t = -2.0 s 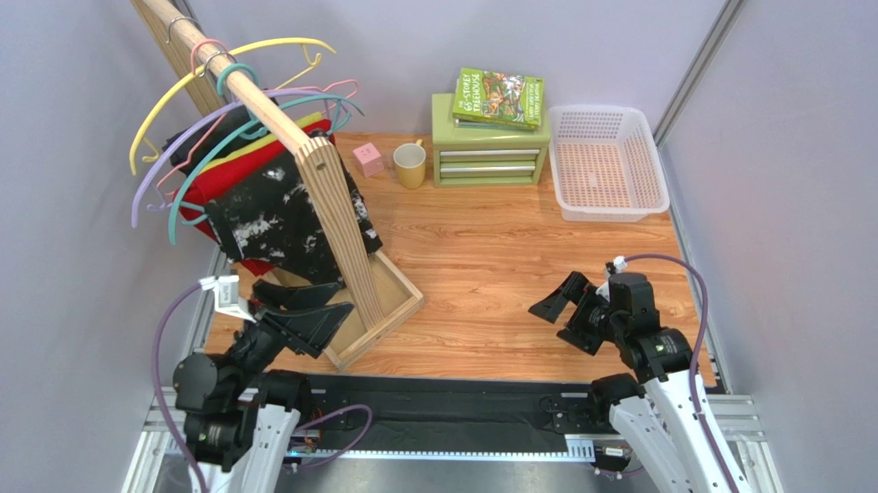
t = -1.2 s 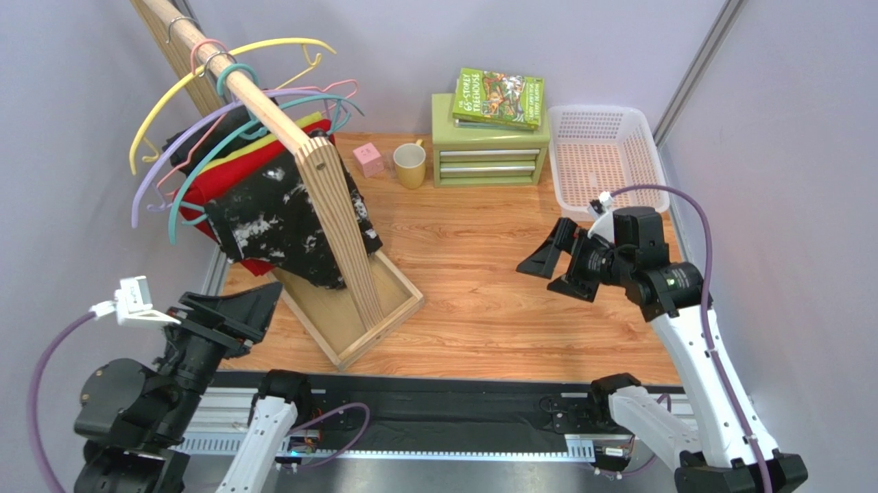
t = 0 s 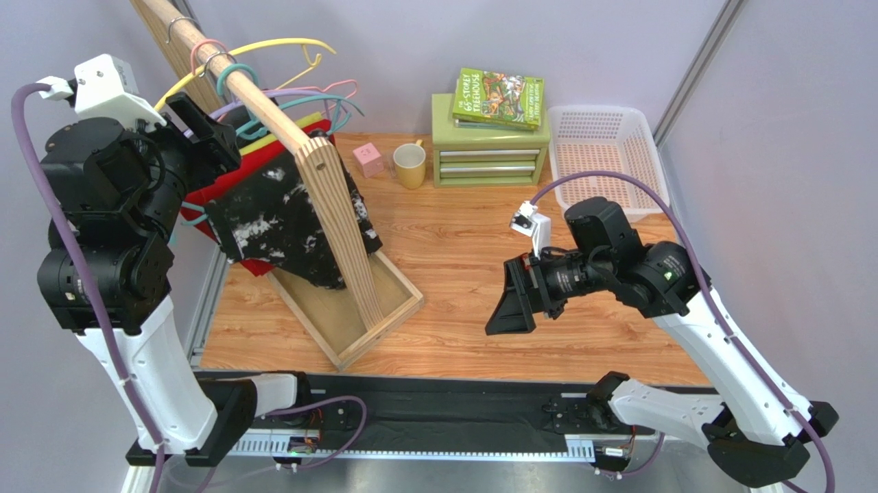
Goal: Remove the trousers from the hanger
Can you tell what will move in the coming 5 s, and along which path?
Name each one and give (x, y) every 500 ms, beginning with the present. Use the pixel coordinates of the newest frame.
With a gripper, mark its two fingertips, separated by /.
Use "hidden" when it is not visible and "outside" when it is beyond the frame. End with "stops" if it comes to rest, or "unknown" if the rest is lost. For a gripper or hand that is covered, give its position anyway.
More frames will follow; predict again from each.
black and white trousers: (292, 219) (292, 219) (304, 215) (311, 215) (312, 209) (314, 192) (315, 189) (322, 197) (332, 206) (339, 208) (340, 208)
teal hanger: (251, 145) (252, 145) (260, 149) (268, 153) (269, 150) (272, 131) (284, 132) (298, 148) (311, 167) (321, 172) (324, 169)
red trousers: (258, 196) (258, 196) (260, 196) (265, 202) (265, 204) (269, 203) (272, 203) (276, 203) (278, 198) (279, 191) (280, 189)
robot's left gripper: (190, 144)/(231, 128) (206, 151)/(243, 139) (225, 165)/(246, 160) (254, 179)/(257, 179) (261, 172)/(263, 172) (265, 141)/(266, 141) (286, 138)/(287, 138) (305, 152)/(305, 152) (317, 183)/(317, 183) (328, 180)/(328, 180) (332, 178)/(332, 178)
robot's right gripper: (487, 330)/(509, 314) (491, 335)/(511, 317) (483, 331)/(505, 316) (482, 331)/(505, 315) (483, 328)/(506, 313) (481, 323)/(505, 307) (477, 318)/(503, 303) (471, 307)/(498, 295) (464, 303)/(492, 293) (448, 266)/(479, 259) (417, 168)/(440, 170)

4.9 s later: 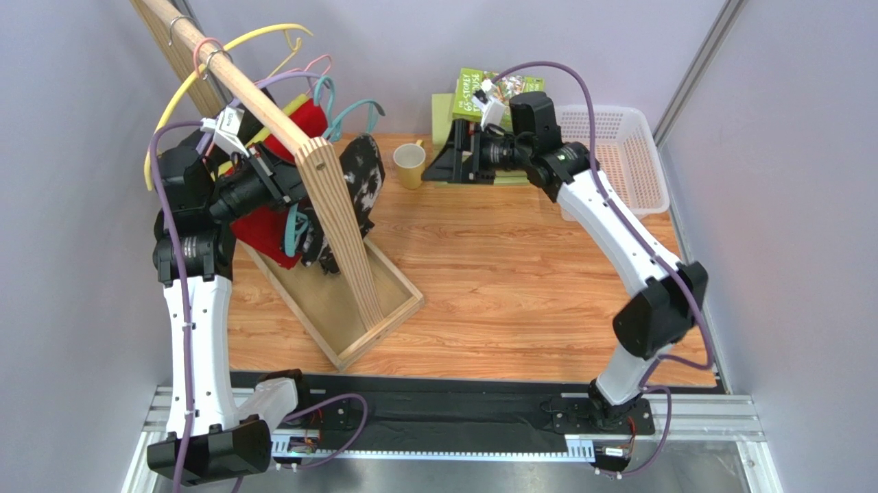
black and white trousers: (340, 207) (342, 215) (343, 220) (346, 223) (343, 224) (380, 207) (410, 201) (435, 199) (484, 185) (584, 170) (591, 140)
teal hanger: (324, 167) (327, 177) (328, 182) (329, 186) (326, 183) (325, 179) (326, 180) (324, 181) (324, 185) (336, 202) (341, 206)
robot's left gripper: (332, 176)/(332, 176) (335, 189)/(335, 189) (338, 195)/(338, 195) (340, 198)/(340, 198) (340, 196)/(340, 196) (337, 192)/(337, 192) (337, 189)/(337, 189) (336, 188)/(336, 188) (335, 193)/(335, 193) (348, 210)/(348, 210) (353, 215)/(353, 215)
robot's right gripper: (422, 177)/(447, 180) (384, 148)/(393, 148) (369, 166)/(370, 164) (368, 176)/(368, 176) (357, 172)/(357, 172) (392, 140)/(392, 140) (428, 135)/(428, 135) (443, 131)/(443, 131) (515, 95)/(515, 95) (604, 108)/(604, 109) (639, 70)/(639, 71)

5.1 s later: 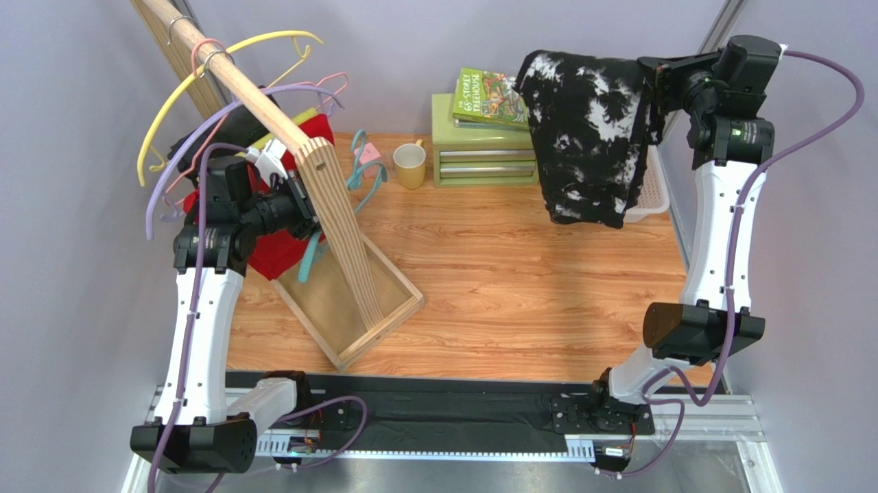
black and white trousers: (590, 134) (598, 144) (604, 148) stops
teal hanger: (342, 207) (340, 209) (336, 214) (333, 220) (329, 226) (322, 227) (313, 217) (305, 191) (298, 174) (292, 178) (293, 197)
robot's left gripper: (353, 215)/(353, 215) (353, 220)/(353, 220) (348, 223)/(348, 223) (347, 231)/(347, 231) (345, 238)/(345, 238) (338, 248)/(338, 248) (327, 223)/(327, 223) (322, 201)/(322, 201) (314, 184)/(314, 184) (306, 196)/(306, 196) (308, 217)/(308, 217)
robot's right gripper: (644, 63)/(644, 64) (643, 77)/(643, 78) (647, 93)/(647, 93) (631, 108)/(641, 137) (662, 107)/(695, 140) (509, 134)/(542, 143) (457, 178)/(488, 176) (471, 196)/(502, 192) (468, 199)/(499, 194) stops

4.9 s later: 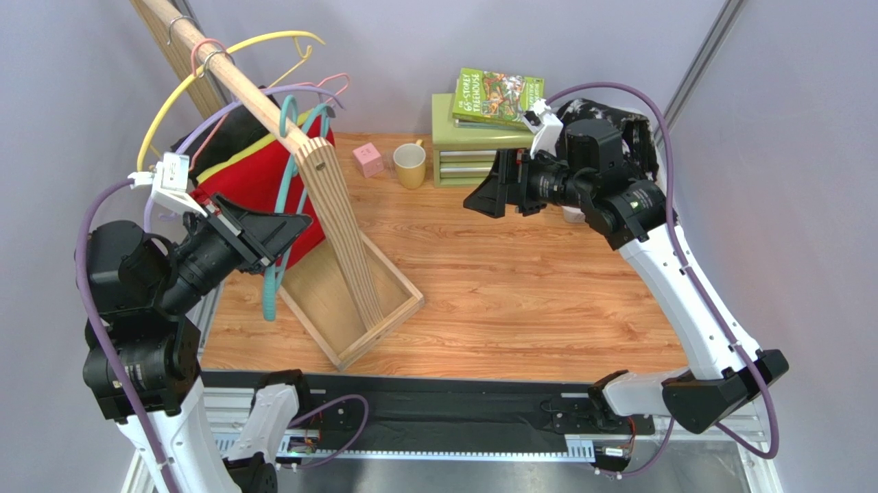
teal hanger: (294, 196) (291, 212) (300, 212) (304, 215) (298, 212) (304, 212) (297, 212) (295, 209) (300, 203) (314, 195) (310, 196)
red trousers: (265, 194) (265, 194) (265, 194) (265, 194) (265, 194) (264, 195) (260, 197) (258, 198) (271, 194) (285, 188) (286, 184)
purple hanger: (233, 131) (233, 131) (233, 131) (233, 131) (233, 131) (233, 131) (232, 131) (232, 131) (240, 129) (251, 130) (251, 128)
robot's left gripper: (308, 215)/(308, 215) (308, 232)/(308, 232) (300, 243)/(307, 240) (275, 251)/(289, 245) (234, 233)/(262, 220) (219, 176)/(246, 156) (179, 133)/(205, 108) (160, 105)/(189, 85) (200, 107)/(213, 93) (219, 135)/(234, 122) (214, 146)/(232, 132)
robot's right gripper: (466, 203)/(495, 197) (465, 206)/(494, 201) (464, 207)/(492, 204) (470, 221)/(500, 223) (475, 246)/(504, 246) (494, 270)/(522, 266) (495, 276)/(523, 270) (495, 279)/(522, 271) stops

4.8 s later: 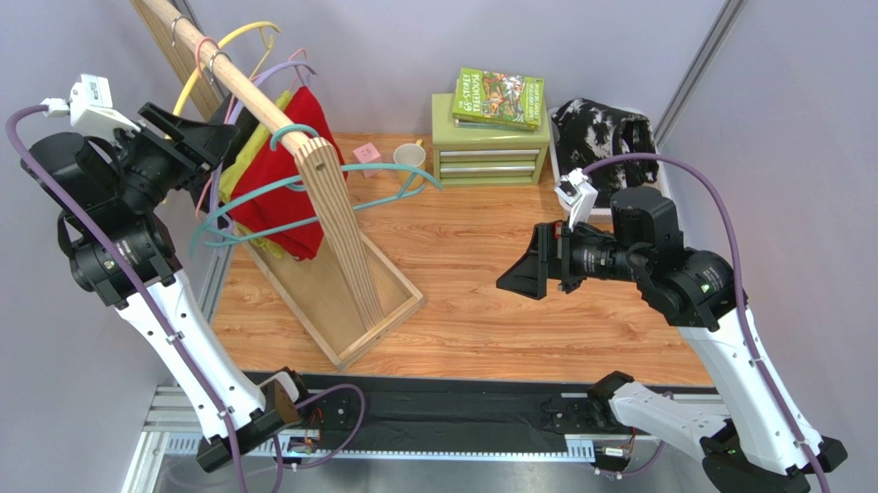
teal hanger: (310, 196) (310, 196) (298, 203) (300, 207) (301, 210) (301, 211) (300, 210) (298, 206) (302, 203) stops
red trousers: (285, 181) (288, 190) (285, 189) (283, 195) (284, 199) (300, 197) (318, 205) (327, 208) (337, 196) (365, 207) (374, 215)
purple hanger: (251, 126) (252, 133) (252, 134) (252, 134) (256, 132) (271, 128) (293, 141) (308, 148) (317, 137) (346, 155) (359, 165)
yellow-green trousers: (259, 178) (262, 188) (262, 190) (260, 194) (258, 195) (259, 190) (261, 193) (264, 196) (268, 200) (276, 201) (279, 203)
robot's left gripper: (219, 139)/(234, 127) (216, 166)/(229, 153) (235, 167)/(240, 162) (238, 151)/(241, 148) (241, 119)/(241, 119) (261, 114)/(261, 114) (288, 132)/(288, 132) (310, 143)/(310, 143) (311, 127)/(311, 127) (341, 156)/(341, 156) (349, 165)/(349, 165)
robot's right gripper: (498, 283)/(525, 272) (498, 283)/(525, 272) (498, 283)/(525, 272) (498, 283)/(525, 271) (497, 282)/(524, 271) (495, 280)/(523, 269) (493, 275)/(522, 265) (483, 254)/(513, 251) (473, 233)/(503, 234) (467, 203)/(493, 208) (440, 170)/(462, 177)

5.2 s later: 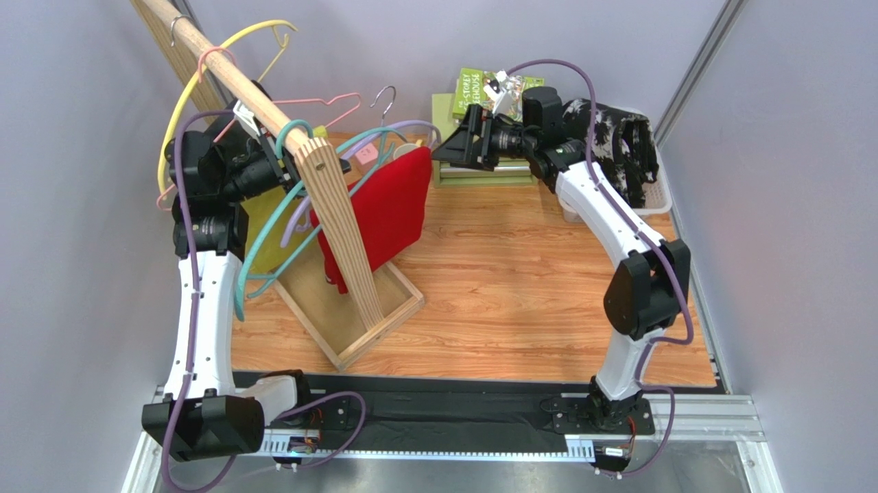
red trousers: (373, 216) (377, 215) (377, 214) (379, 210) (383, 212) (382, 209) (397, 214) (423, 208) (445, 195) (460, 221) (483, 236)
purple hanger: (359, 166) (361, 163) (361, 162) (362, 159) (363, 160) (362, 161) (360, 173) (363, 182) (370, 180) (379, 183) (384, 186)
yellow-green trousers: (280, 204) (281, 204) (277, 201) (277, 201) (277, 201) (277, 201) (276, 203) (275, 202) (279, 195) (286, 192) (288, 186)
robot's right gripper: (433, 155)/(451, 162) (425, 143)/(434, 147) (424, 144)/(429, 147) (419, 163)/(424, 166) (415, 169)/(418, 170) (411, 166)/(411, 166) (428, 168)/(428, 168) (452, 156)/(452, 156) (482, 143)/(482, 143) (503, 172)/(503, 172) (527, 196)/(527, 196)

